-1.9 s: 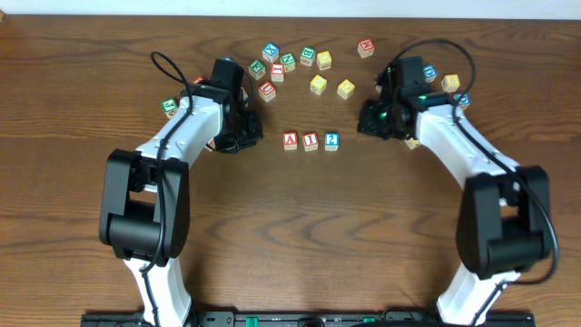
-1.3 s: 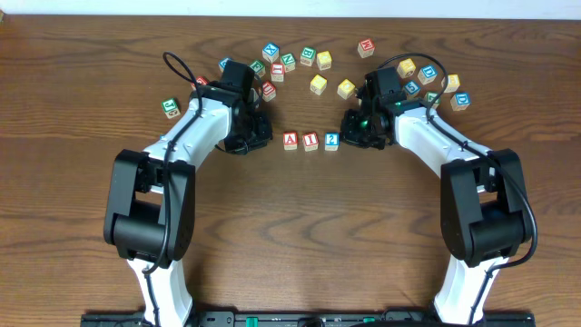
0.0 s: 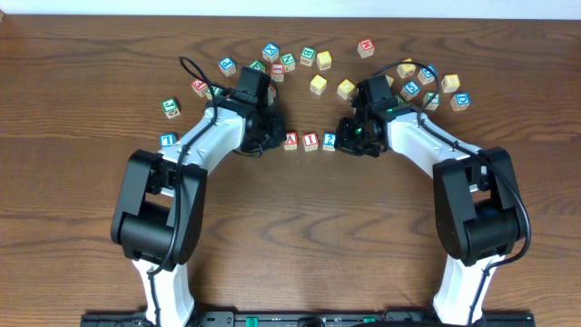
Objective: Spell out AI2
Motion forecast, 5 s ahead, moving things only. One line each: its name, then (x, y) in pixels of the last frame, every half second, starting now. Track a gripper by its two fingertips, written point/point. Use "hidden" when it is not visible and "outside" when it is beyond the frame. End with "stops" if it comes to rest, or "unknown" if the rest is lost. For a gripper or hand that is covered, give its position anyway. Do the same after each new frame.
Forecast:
robot's left gripper: (279, 139)/(280, 139) (281, 143)/(282, 143) (285, 144)/(287, 143) (287, 145)/(289, 145) (284, 153)/(286, 152) (268, 147)/(270, 147) (253, 111)/(255, 111) (236, 109)/(237, 109) stops
robot's right gripper: (338, 145)/(338, 145) (338, 145)/(338, 145) (336, 140)/(336, 140) (329, 141)/(329, 141) (330, 146)/(330, 146) (334, 140)/(334, 140) (337, 148)/(337, 148) (329, 160)/(329, 160) (328, 159)/(328, 159) (327, 157)/(327, 157) (325, 153)/(325, 153)

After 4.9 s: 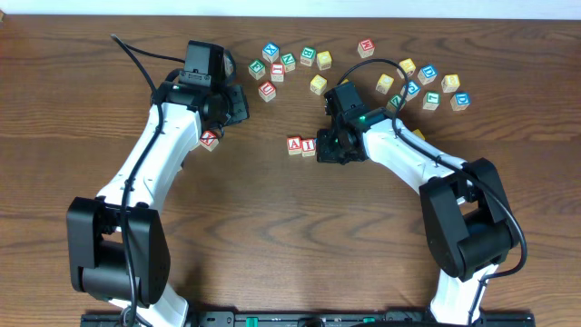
robot's right gripper: (326, 153)/(326, 153) (323, 154)/(323, 154) (320, 154)/(320, 154) (314, 157)/(314, 157) (312, 156)/(312, 156) (309, 153)/(309, 153) (307, 151)/(307, 151) (314, 156)/(314, 156) (325, 157)/(325, 157) (322, 151)/(322, 151) (320, 148)/(320, 148)

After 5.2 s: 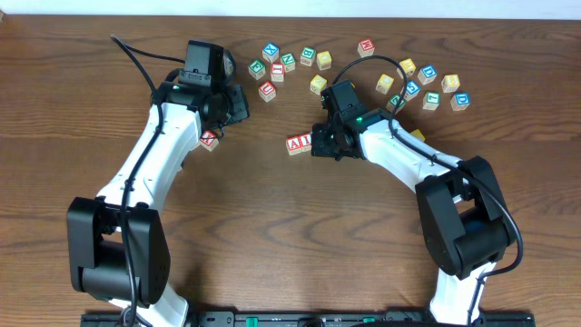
robot's left gripper: (236, 109)/(237, 108) (236, 112)/(238, 111) (240, 120)/(241, 120) (250, 122)/(252, 121) (264, 133)/(266, 132) (276, 133)/(277, 133) (276, 141)/(277, 140) (284, 146)/(285, 145) (283, 145)/(284, 144) stops
robot's right gripper: (319, 146)/(319, 146) (337, 152)/(337, 152) (339, 123)/(339, 123) (332, 125)/(332, 125) (328, 131)/(328, 131) (325, 133)/(325, 133) (324, 133)/(324, 133) (325, 134)/(325, 134) (324, 135)/(324, 135) (325, 141)/(325, 141) (324, 144)/(324, 144)

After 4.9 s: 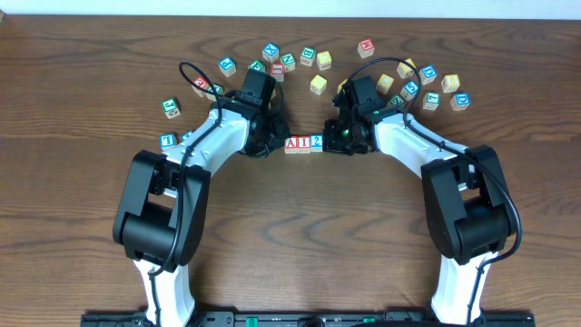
robot's left gripper: (281, 142)/(282, 141) (277, 140)/(279, 140) (264, 136)/(265, 135) (248, 132)/(249, 131) (247, 131)/(248, 131) (247, 132)/(248, 131) (247, 132)/(248, 131) (247, 130)/(248, 130) (198, 78)/(229, 70) (187, 77)/(233, 66) (187, 77)/(233, 66)
robot's right gripper: (324, 144)/(324, 144) (327, 143)/(327, 143) (326, 126)/(326, 126) (321, 124)/(321, 124) (315, 128)/(315, 128) (315, 130)/(315, 130) (314, 131)/(314, 131) (318, 122)/(318, 122) (360, 86)/(385, 85) (393, 111)/(439, 105) (419, 131)/(475, 125)

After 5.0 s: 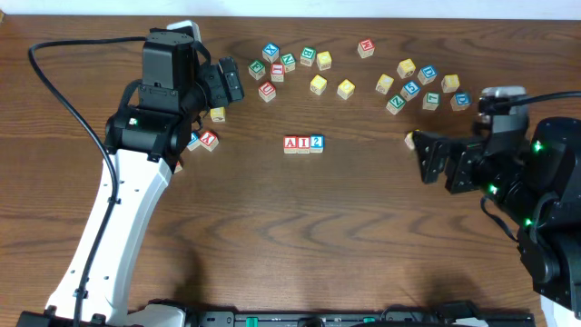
robot's left gripper: (187, 77)/(233, 66) (187, 77)/(233, 66) (187, 77)/(233, 66) (187, 77)/(233, 66) (187, 77)/(233, 66) (186, 78)/(233, 68) (171, 93)/(217, 82) (148, 135)/(195, 130) (139, 188)/(185, 180) (136, 191)/(184, 184) (133, 192)/(181, 184)
robot's right gripper: (419, 131)/(475, 125) (439, 119)/(501, 112) (413, 171)/(468, 159) (403, 190)/(453, 178) (401, 192)/(449, 181) stops

